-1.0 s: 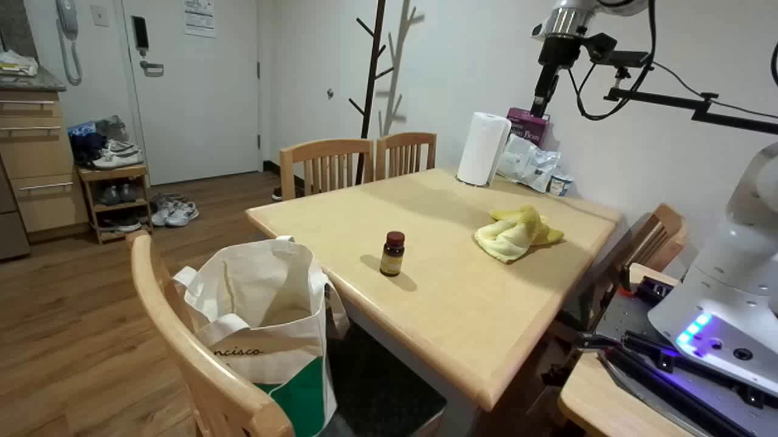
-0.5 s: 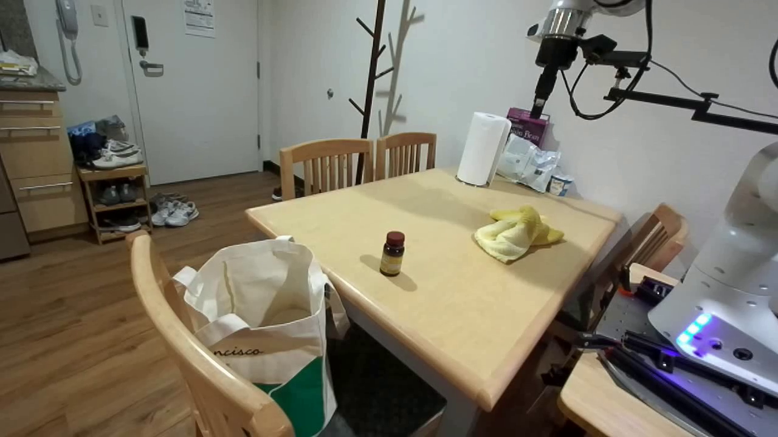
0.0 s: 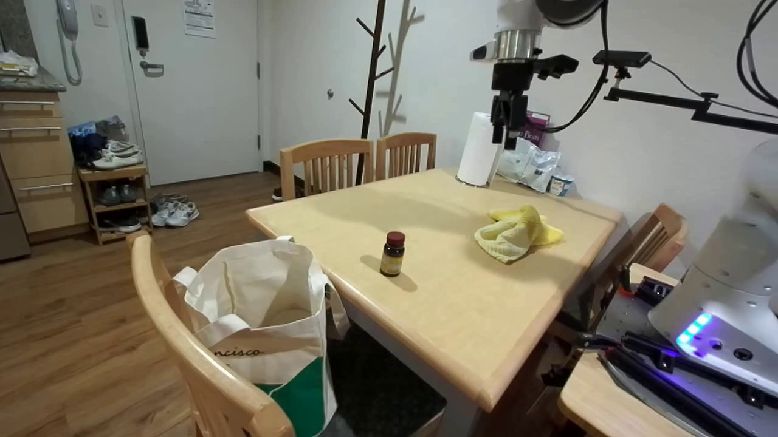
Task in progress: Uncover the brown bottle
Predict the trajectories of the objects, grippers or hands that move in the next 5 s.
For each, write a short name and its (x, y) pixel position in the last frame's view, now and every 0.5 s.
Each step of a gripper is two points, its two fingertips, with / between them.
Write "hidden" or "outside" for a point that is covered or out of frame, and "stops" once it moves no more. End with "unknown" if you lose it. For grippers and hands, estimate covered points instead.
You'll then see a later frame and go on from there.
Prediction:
gripper: (498, 143)/(509, 149) (480, 153)/(498, 161) (439, 167)/(460, 180) (406, 201)/(435, 214) (388, 216)/(419, 227) (382, 227)/(412, 238) (384, 238)/(406, 246) (384, 241)/(404, 248) (380, 236)/(409, 246) (377, 231)/(405, 242) (382, 236)/(398, 242)

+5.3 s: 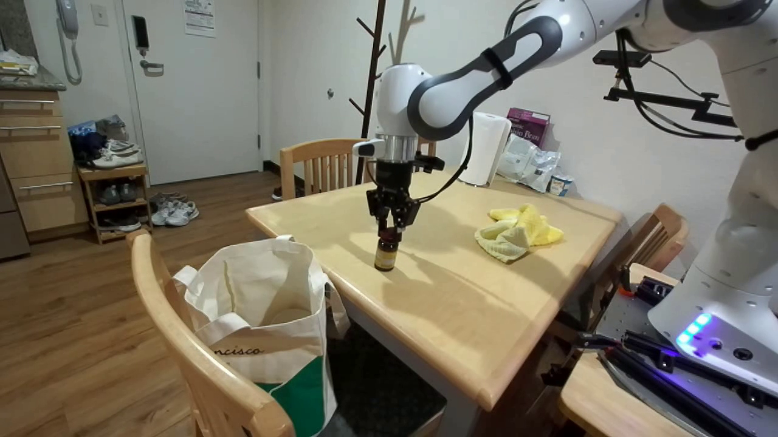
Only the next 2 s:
dark red bottle cap: (390, 234) (389, 233) (351, 232) (329, 227) (332, 227)
gripper: (383, 236)/(396, 241) (382, 231)/(395, 237) (377, 222)/(401, 232) (384, 222)/(410, 230) (387, 220)/(413, 226)

